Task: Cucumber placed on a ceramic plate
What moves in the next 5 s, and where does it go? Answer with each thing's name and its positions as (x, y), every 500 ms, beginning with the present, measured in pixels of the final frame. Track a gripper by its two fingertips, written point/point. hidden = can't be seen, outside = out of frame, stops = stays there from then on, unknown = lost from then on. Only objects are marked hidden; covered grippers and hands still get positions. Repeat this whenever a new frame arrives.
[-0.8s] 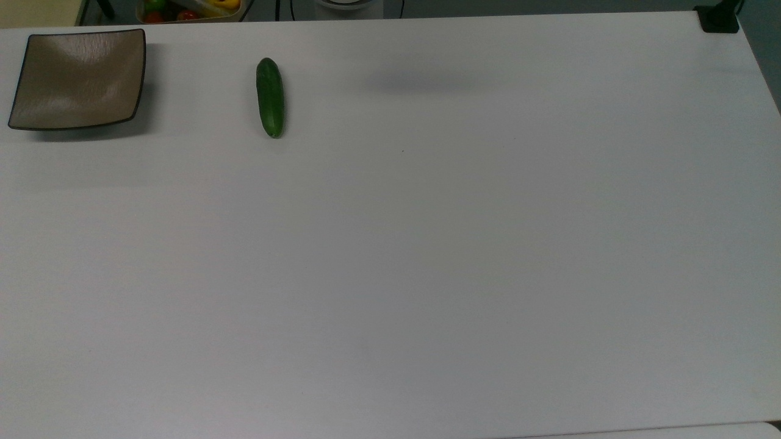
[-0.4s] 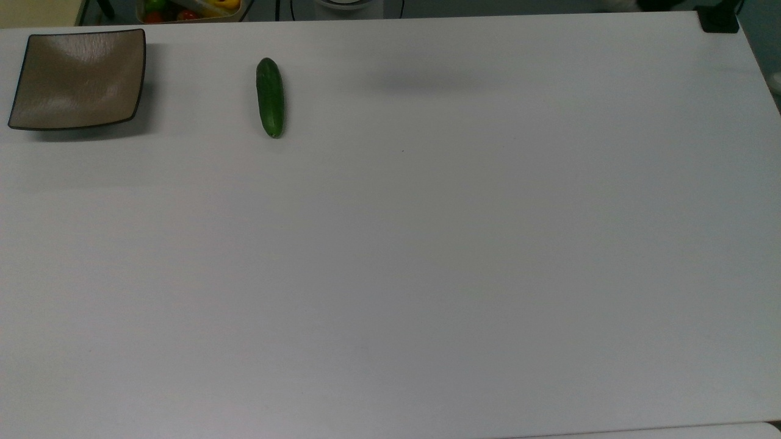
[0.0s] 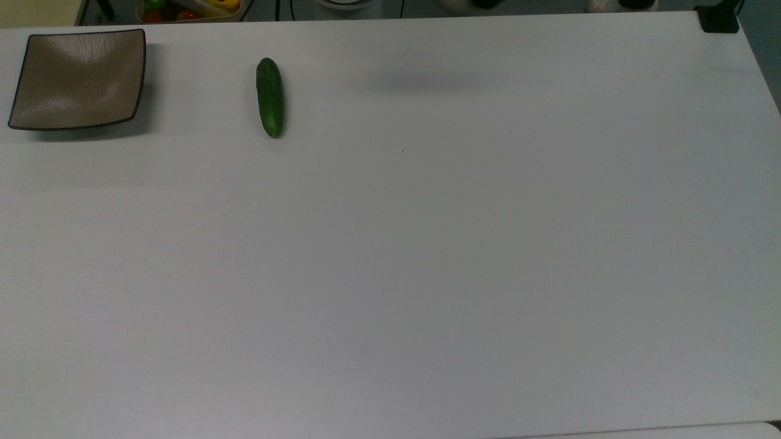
green cucumber: (270, 98) (270, 98) (270, 98) (270, 98) (270, 98) (270, 98) (270, 98) (270, 98) (270, 98) (266, 93) (245, 59)
black two-finger gripper: outside outside outside outside (251, 33)/(309, 23) (240, 65)/(297, 57) (240, 89)/(295, 82) (246, 99)/(293, 93) (255, 101)/(288, 96) (253, 96)/(282, 92) (231, 62)/(264, 58)

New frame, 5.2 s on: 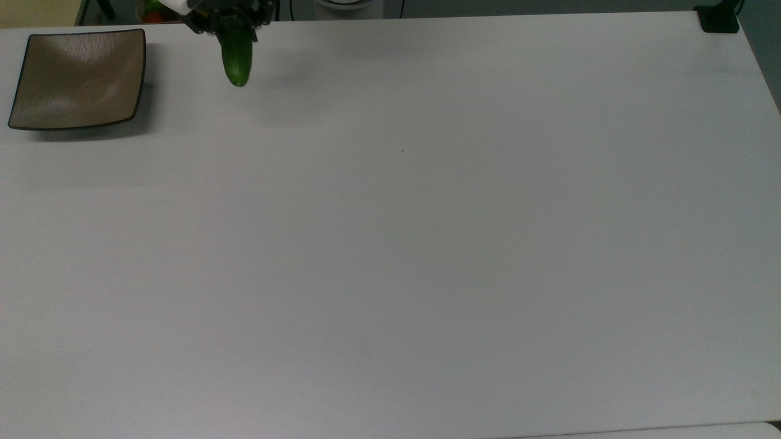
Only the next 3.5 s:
green cucumber: (234, 43) (152, 9) (92, 17) (72, 55) (73, 71) (73, 81) stops
black two-finger gripper: (221, 45)/(255, 41) (135, 11)/(173, 7) (75, 22)/(114, 18) (57, 61)/(94, 58) (52, 68)/(95, 62) (40, 56)/(98, 47) outside outside

